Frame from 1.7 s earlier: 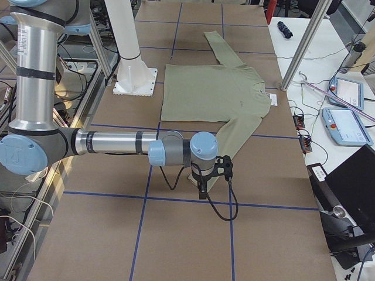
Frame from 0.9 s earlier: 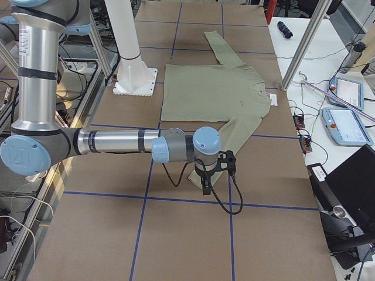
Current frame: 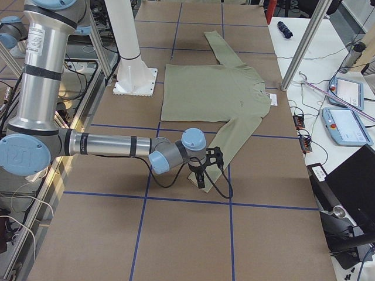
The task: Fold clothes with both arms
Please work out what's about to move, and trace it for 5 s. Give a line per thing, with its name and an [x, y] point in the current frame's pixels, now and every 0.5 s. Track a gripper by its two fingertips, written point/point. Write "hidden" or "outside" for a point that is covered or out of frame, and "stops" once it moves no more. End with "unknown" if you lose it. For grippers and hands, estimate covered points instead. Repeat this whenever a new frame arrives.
olive green long-sleeved shirt: [217, 100] [217, 100] [217, 100] [217, 100] [217, 100] [217, 100] [217, 99] [217, 97] [217, 94] [216, 92] [214, 91]
robot's right gripper: [198, 168]/[201, 185] [198, 170]/[201, 187] [199, 172]/[201, 188] [199, 174]/[201, 190] [199, 178]/[201, 189] [200, 181]/[200, 182] [203, 173]/[204, 174] [226, 138]/[227, 139] [249, 94]/[249, 95] [246, 66]/[246, 66] [229, 58]/[229, 58]

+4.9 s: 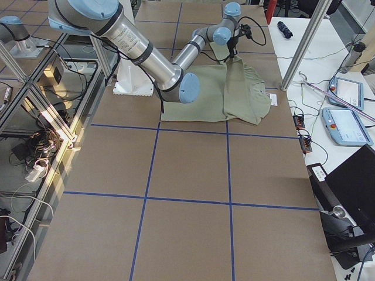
robot's left gripper: outside/[224, 0] outside/[224, 1] outside/[224, 1] outside/[224, 2] [228, 5]/[225, 10] [221, 19]/[220, 24] [213, 27]/[214, 32] [211, 28]/[212, 33] [211, 29]/[212, 34] stops
robot's right gripper: [232, 57]/[232, 58] [225, 63]/[226, 63] [226, 57]/[226, 58] [224, 51]/[226, 59] [225, 59]/[227, 68] [230, 77]/[231, 88] [229, 99]/[231, 111] [225, 109]/[228, 122] stops

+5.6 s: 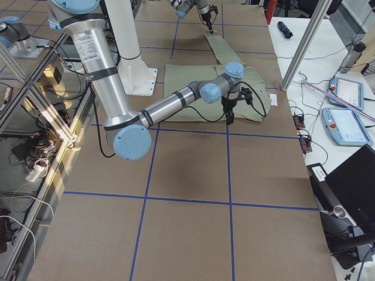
robot's left gripper: [212, 33]/[212, 33] [215, 37]/[215, 37] [228, 41]/[228, 41] [239, 45]/[239, 45] [231, 66]/[231, 66] [229, 84]/[229, 84] [220, 95]/[221, 95] [214, 98]/[219, 99] [213, 88]/[219, 92] [205, 62]/[207, 67] [199, 48]/[200, 53]
robot's right gripper: [225, 111]/[228, 124] [221, 117]/[224, 130] [216, 127]/[219, 141] [214, 131]/[217, 146] [215, 131]/[217, 146] [215, 131]/[217, 146] [215, 131]/[217, 146] [215, 130]/[217, 145] [215, 125]/[217, 140] [206, 113]/[206, 127] [187, 105]/[185, 118]

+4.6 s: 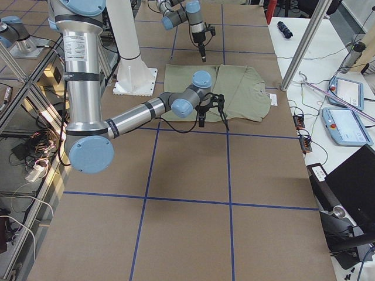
robot's left gripper: [203, 57]/[204, 62] [199, 47]/[199, 52] [199, 47]/[199, 51] [199, 46]/[199, 51] [199, 46]/[199, 51] [199, 46]/[199, 51] [198, 47]/[198, 52] [185, 52]/[186, 57] [169, 59]/[170, 64] [168, 62]/[169, 68] [168, 64]/[169, 69]
robot's right gripper: [202, 111]/[201, 126] [182, 104]/[180, 117] [173, 107]/[171, 119] [169, 112]/[167, 123] [167, 113]/[165, 123] [165, 117]/[165, 119] [165, 116]/[165, 116] [166, 111]/[166, 112] stops

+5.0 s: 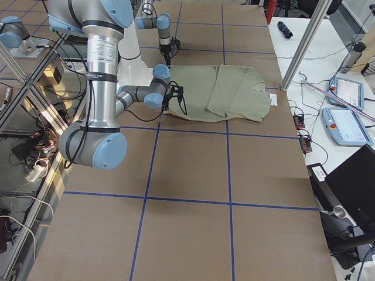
olive green long-sleeved shirt: [214, 93] [214, 93] [214, 93] [211, 91] [204, 90] [205, 89] [209, 90] [214, 91] [218, 91] [220, 91] [221, 91]
robot's left gripper: [168, 64]/[169, 69] [168, 67]/[169, 68] [169, 65]/[169, 65] [167, 59]/[167, 59] [157, 48]/[157, 48] [155, 47]/[155, 47] [174, 44]/[174, 44] [194, 43]/[194, 43] [213, 46]/[213, 46] [227, 55]/[227, 55] [232, 57]/[232, 57]
robot's right gripper: [167, 109]/[167, 109] [167, 109]/[167, 109] [168, 108]/[167, 109] [161, 105]/[161, 106] [147, 96]/[147, 96] [155, 93]/[155, 93] [180, 89]/[180, 89] [207, 92]/[207, 93] [227, 97]/[227, 97] [240, 102]/[240, 102] [245, 105]/[244, 105]

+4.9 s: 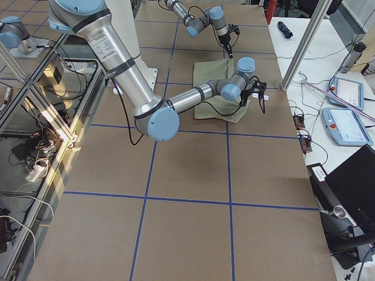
olive green long-sleeved shirt: [221, 91] [222, 91] [222, 91] [222, 91] [222, 92] [222, 92] [222, 93] [222, 93] [217, 95] [210, 98] [203, 102]
robot's right gripper: [244, 104]/[244, 105] [245, 107]/[245, 108] [245, 108]/[245, 109] [243, 109]/[243, 109] [242, 106]/[240, 113] [234, 101]/[230, 114] [208, 106]/[204, 118] [202, 109]/[198, 121] [201, 114]/[199, 120] [197, 117]/[197, 117] [169, 116]/[169, 116]

